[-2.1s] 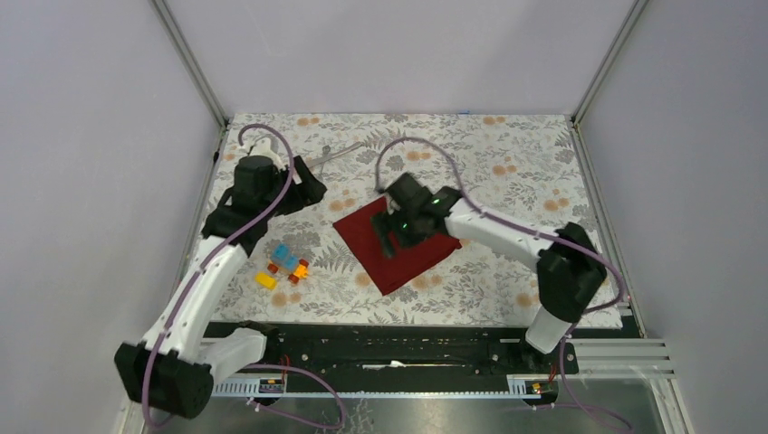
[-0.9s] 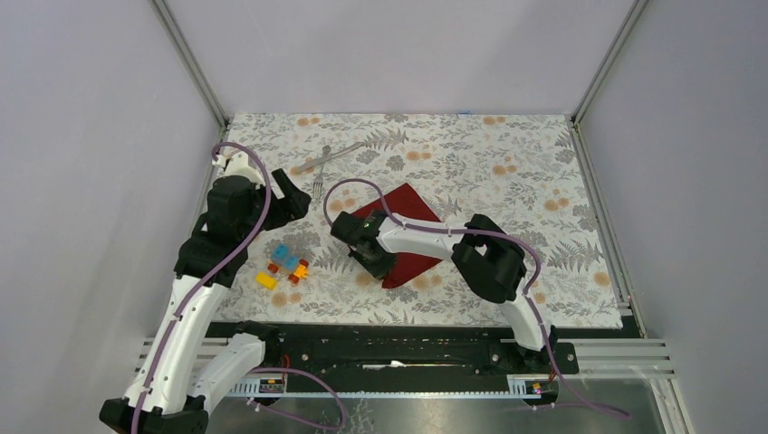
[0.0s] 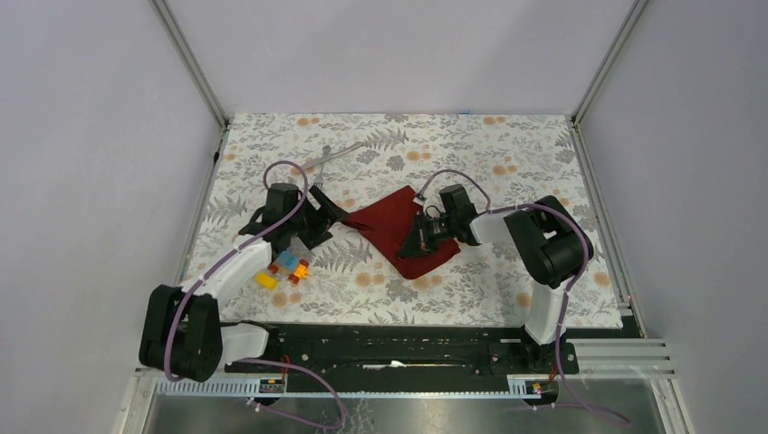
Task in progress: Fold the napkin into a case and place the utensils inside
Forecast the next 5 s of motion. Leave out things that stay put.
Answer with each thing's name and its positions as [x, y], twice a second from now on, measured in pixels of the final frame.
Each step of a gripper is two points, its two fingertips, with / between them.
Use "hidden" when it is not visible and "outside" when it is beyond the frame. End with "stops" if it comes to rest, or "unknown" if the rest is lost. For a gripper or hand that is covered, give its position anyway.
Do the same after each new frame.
robot's left gripper: [331, 233]/[348, 214] [343, 232]/[355, 215] [361, 216]/[368, 207] [370, 214]/[378, 206] [371, 213]/[379, 204] [368, 212]/[385, 197] [354, 208]/[359, 203] [365, 209]/[368, 207] [376, 203]/[379, 200] stops
robot's right gripper: [396, 256]/[396, 256] [399, 249]/[399, 249] [404, 254]/[404, 254] [404, 253]/[412, 256] [393, 251]/[409, 251] [412, 256]/[412, 256] [413, 255]/[413, 255] [411, 254]/[411, 254] [410, 255]/[411, 255] [396, 230]/[410, 228] [360, 231]/[368, 233]

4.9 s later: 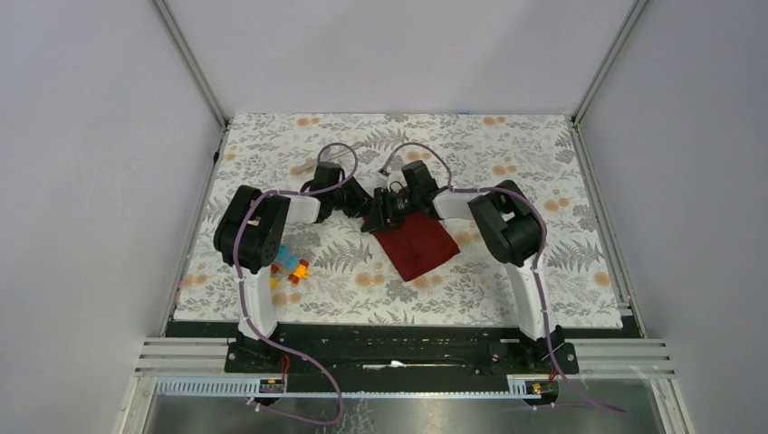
dark red napkin: [410, 231] [413, 231] [414, 231] [414, 231] [415, 230] [410, 242] [406, 253] stops
robot's left gripper: [378, 207]/[380, 205] [379, 207]/[381, 205] [380, 207]/[382, 205] [377, 204]/[386, 195] [376, 219]/[392, 211] [378, 254]/[399, 250] [426, 284]/[449, 292] [421, 287]/[436, 296] stops
robot's right gripper: [361, 230]/[369, 231] [374, 247]/[382, 249] [404, 276]/[412, 280] [432, 241]/[446, 246] [446, 224]/[458, 229] [429, 285]/[438, 289] [472, 247]/[495, 264] [469, 253]/[492, 270] stops

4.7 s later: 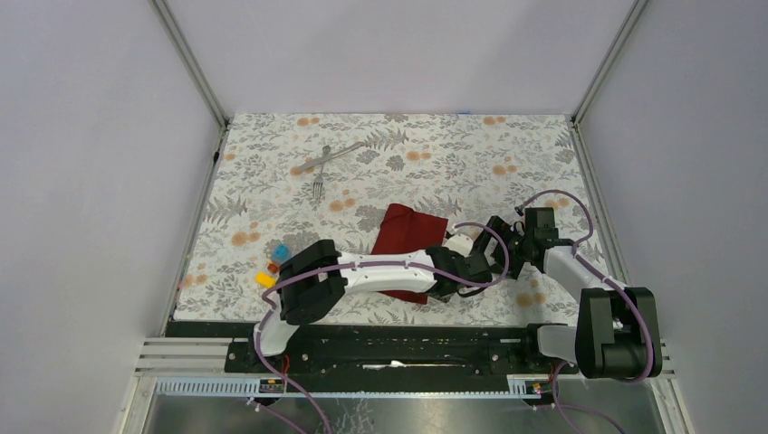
dark red napkin: [406, 253] [406, 253] [406, 253] [408, 251] [409, 250] [420, 251] [435, 253] [450, 254] [442, 249] [435, 246] [434, 246]
robot's left gripper: [422, 283]/[435, 289] [425, 289]/[431, 292] [423, 288]/[423, 288] [420, 284]/[420, 284] [421, 281]/[421, 281] [421, 280]/[421, 280] [430, 281]/[430, 281] [478, 283]/[478, 283] [461, 274]/[461, 274] [428, 263]/[428, 263] [414, 263]/[420, 263]
robot's right gripper: [465, 252]/[487, 268] [465, 251]/[487, 268] [456, 249]/[474, 265] [432, 238]/[442, 256] [426, 236]/[433, 251] [432, 233]/[436, 241] [443, 234]/[443, 234] [476, 228]/[476, 228] [465, 218]/[465, 218] [441, 213]/[441, 213] [438, 217]/[438, 217]

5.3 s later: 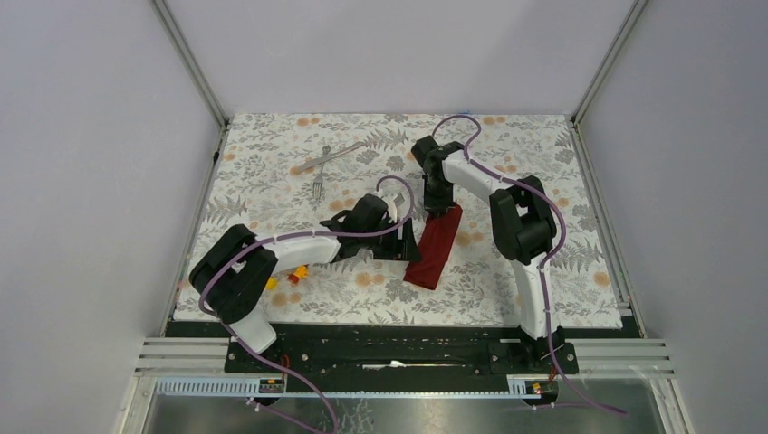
dark red napkin: [434, 246] [434, 246] [445, 258] [465, 270] [449, 252] [443, 246] [443, 246] [443, 246] [443, 246] [443, 246] [451, 247]
robot's left gripper: [403, 258]/[422, 258] [417, 258]/[422, 258] [438, 280]/[439, 279] [454, 283]/[457, 280] [439, 279]/[450, 269] [375, 263]/[390, 253] [368, 256]/[387, 248] [370, 258]/[389, 251] [371, 259]/[390, 251] [370, 260]/[390, 252] [397, 233]/[411, 228]
robot's right gripper: [437, 218]/[437, 218] [429, 219]/[433, 220] [424, 218]/[448, 219] [442, 240]/[465, 240] [427, 240]/[450, 240] [405, 227]/[427, 221] [418, 220]/[437, 217] [417, 214]/[431, 210] [418, 211]/[427, 209] [423, 210]/[423, 210] [428, 220]/[428, 220]

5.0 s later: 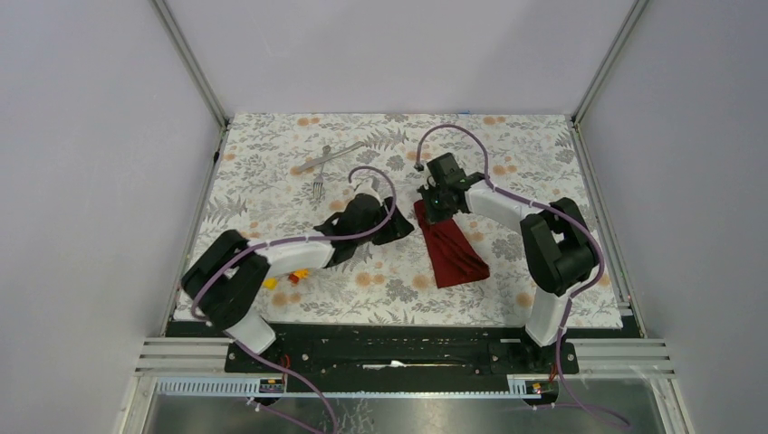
robot's left gripper: [399, 231]/[413, 227] [414, 214]/[424, 214] [420, 214]/[428, 216] [420, 216]/[426, 217] [422, 212]/[426, 214] [425, 211]/[425, 211] [425, 213]/[425, 213] [419, 218]/[419, 218] stops
robot's right gripper: [429, 221]/[429, 221] [436, 222]/[436, 222] [439, 221]/[439, 221] [437, 221]/[437, 221] [437, 223]/[437, 223] [437, 222]/[437, 222] [431, 224]/[431, 224] [422, 224]/[425, 226] [421, 218]/[428, 220] [424, 219]/[424, 219] [416, 209]/[416, 209]

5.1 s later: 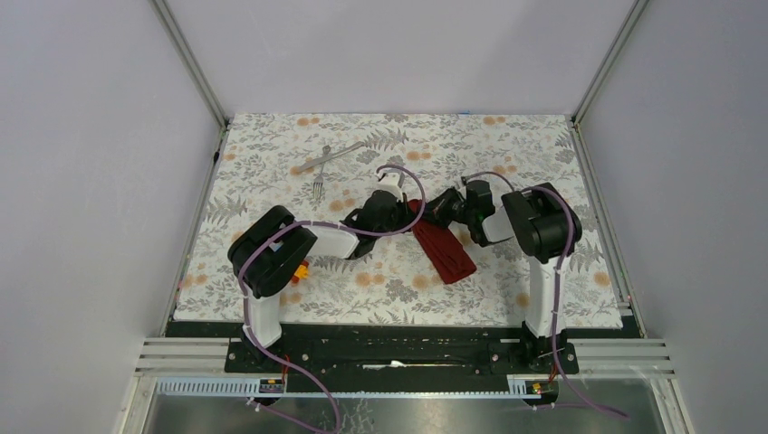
robot's left gripper: [417, 216]/[417, 216] [412, 221]/[412, 221] [411, 222]/[411, 222] [410, 221]/[410, 221] [381, 221]/[387, 219] [399, 213]/[402, 212] [391, 233]/[404, 229] [412, 255]/[421, 250] [421, 261]/[424, 259] [403, 257]/[410, 250] [389, 253]/[398, 246]
robot's right gripper: [412, 210]/[412, 210] [416, 209]/[419, 216] [421, 216]/[421, 216] [405, 215]/[405, 215] [411, 216]/[411, 216] [404, 215]/[404, 215] [415, 214]/[428, 218] [437, 244]/[445, 244] [425, 255]/[427, 255] [418, 240]/[437, 235] [427, 254]/[445, 243]

